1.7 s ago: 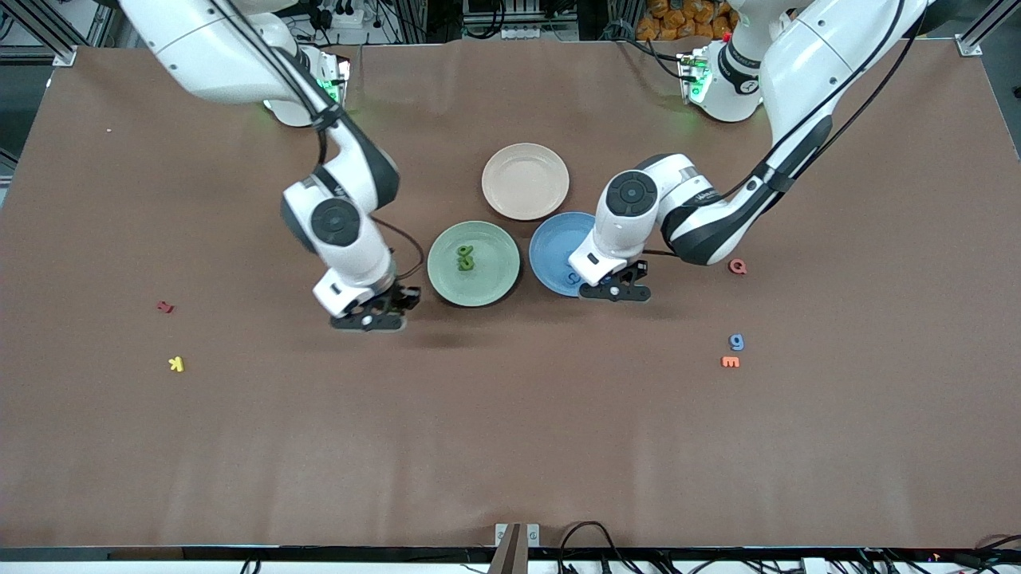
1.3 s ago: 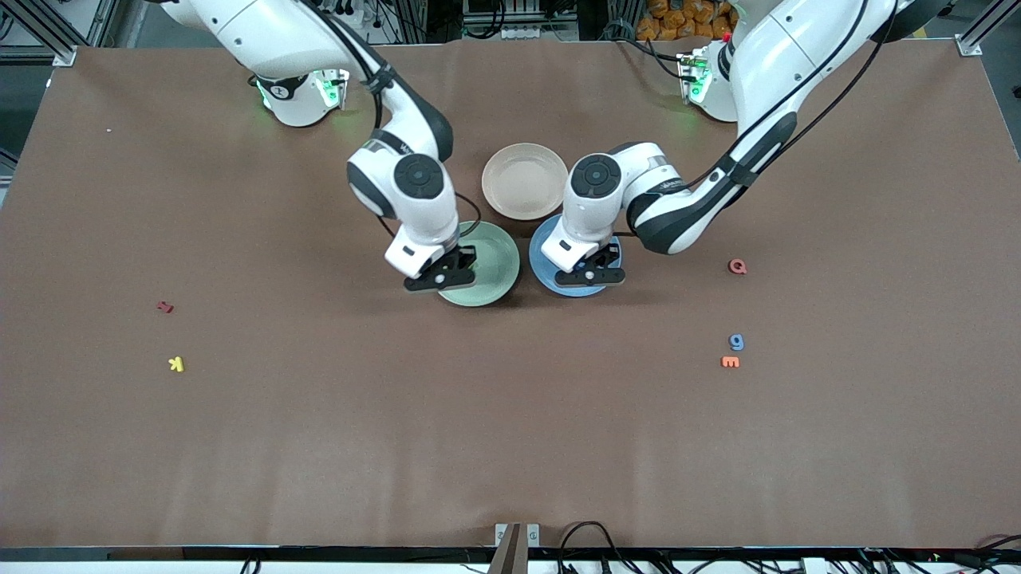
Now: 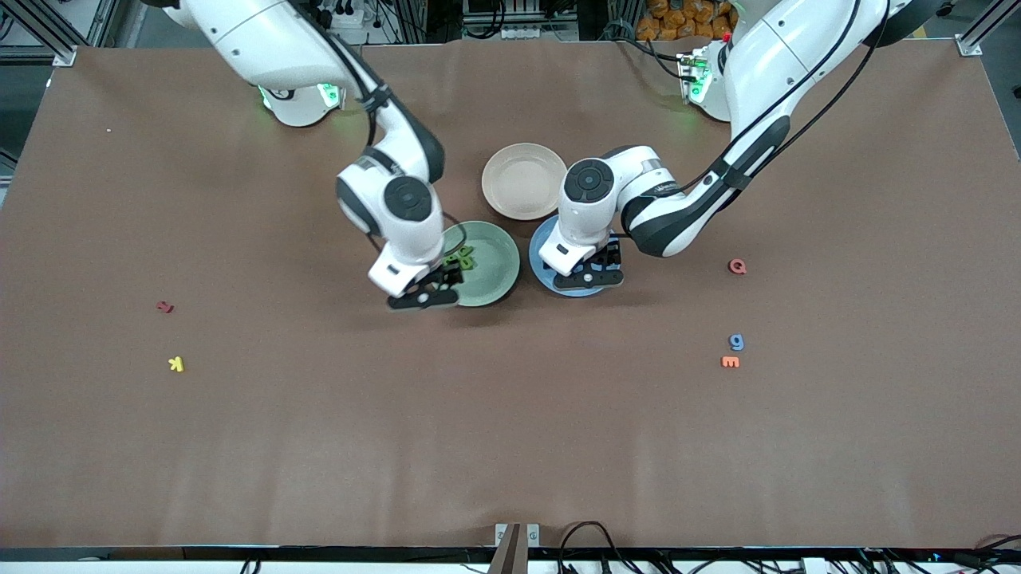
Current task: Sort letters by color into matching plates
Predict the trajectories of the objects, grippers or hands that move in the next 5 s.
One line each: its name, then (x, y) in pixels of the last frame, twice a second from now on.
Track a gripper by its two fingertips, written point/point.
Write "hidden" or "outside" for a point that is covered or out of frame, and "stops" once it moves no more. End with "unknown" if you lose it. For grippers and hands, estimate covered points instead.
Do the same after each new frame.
robot's left gripper: (559, 271)/(600, 267) (574, 279)/(616, 278) (603, 295)/(647, 297) (626, 305)/(670, 309) (649, 313)/(694, 319) (657, 317)/(702, 323) (675, 321)/(719, 330) (694, 328)/(738, 339) (708, 335)/(753, 341) (717, 341)/(762, 345) (719, 344)/(762, 347)
robot's right gripper: (405, 292)/(448, 287) (306, 339)/(351, 338) (226, 352)/(272, 356) (193, 352)/(238, 358) (164, 360)/(209, 367) (130, 347)/(180, 354) (92, 318)/(148, 325) (58, 275)/(119, 281) (45, 246)/(108, 253) (35, 230)/(101, 237) (37, 229)/(103, 234)

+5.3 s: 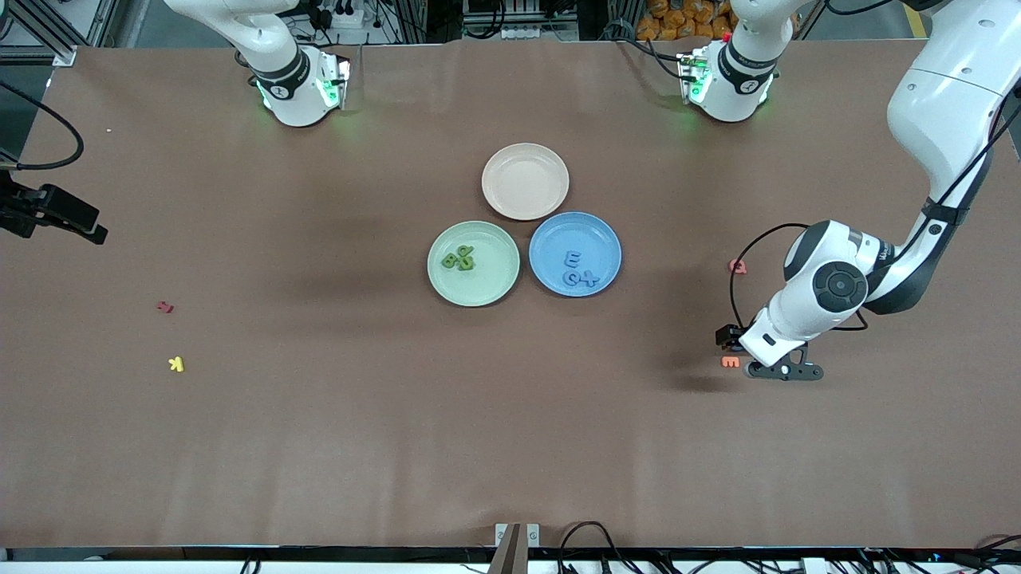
robot's left gripper: (725, 347)/(768, 349) (725, 346)/(768, 348) (727, 345)/(767, 346) (729, 344)/(762, 345) (730, 343)/(758, 344) (727, 342)/(755, 344) (731, 344)/(743, 345) (731, 345)/(743, 345) (696, 335)/(708, 335) (660, 320)/(673, 319) (600, 291)/(612, 289)
robot's right gripper: (37, 232)/(102, 238) (41, 235)/(106, 241) (58, 242)/(121, 247) stops

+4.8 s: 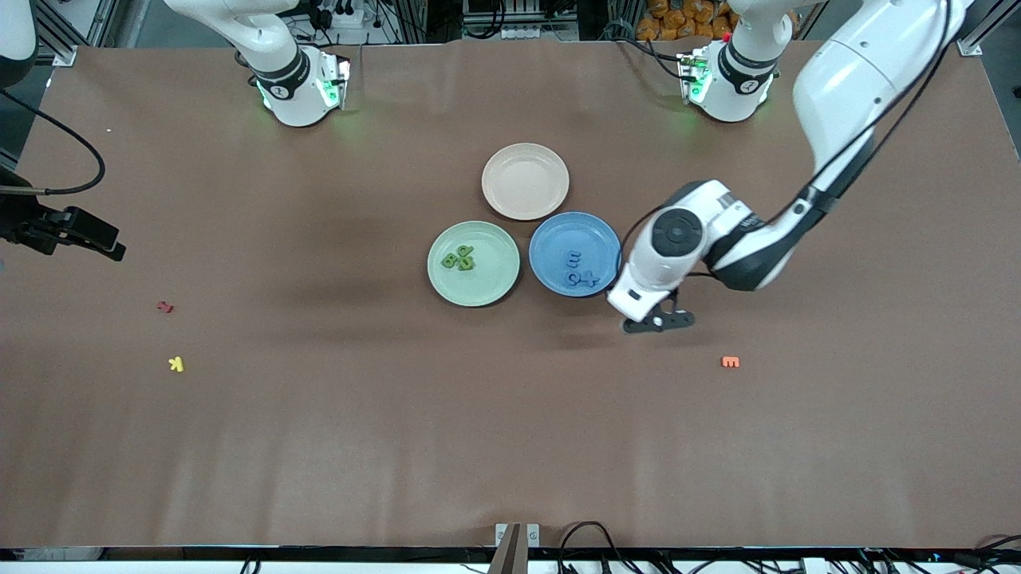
robot's left gripper: (628, 306)/(640, 304) (581, 279)/(593, 277) (563, 271)/(588, 267) (554, 275)/(595, 268) (560, 285)/(602, 278) (574, 295)/(618, 288) (620, 315)/(666, 314) (665, 334)/(712, 332) (724, 349)/(774, 346) (787, 340)/(840, 344) (821, 322)/(881, 327)

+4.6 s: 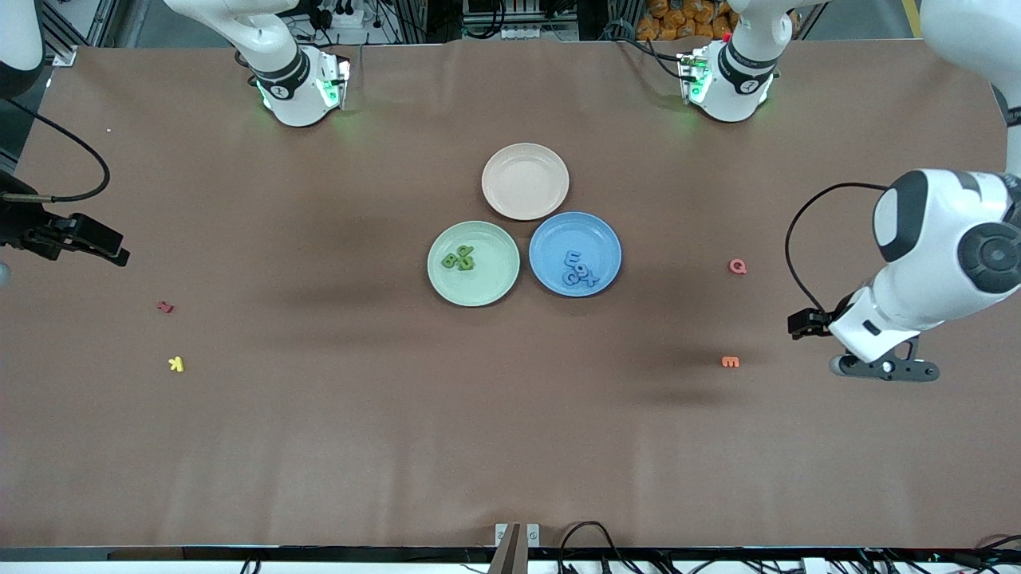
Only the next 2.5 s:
robot's left gripper: (795, 337)/(849, 341) (828, 315)/(888, 320) (867, 245)/(937, 246) (890, 212)/(966, 211) (881, 215)/(954, 216) (872, 213)/(943, 214)

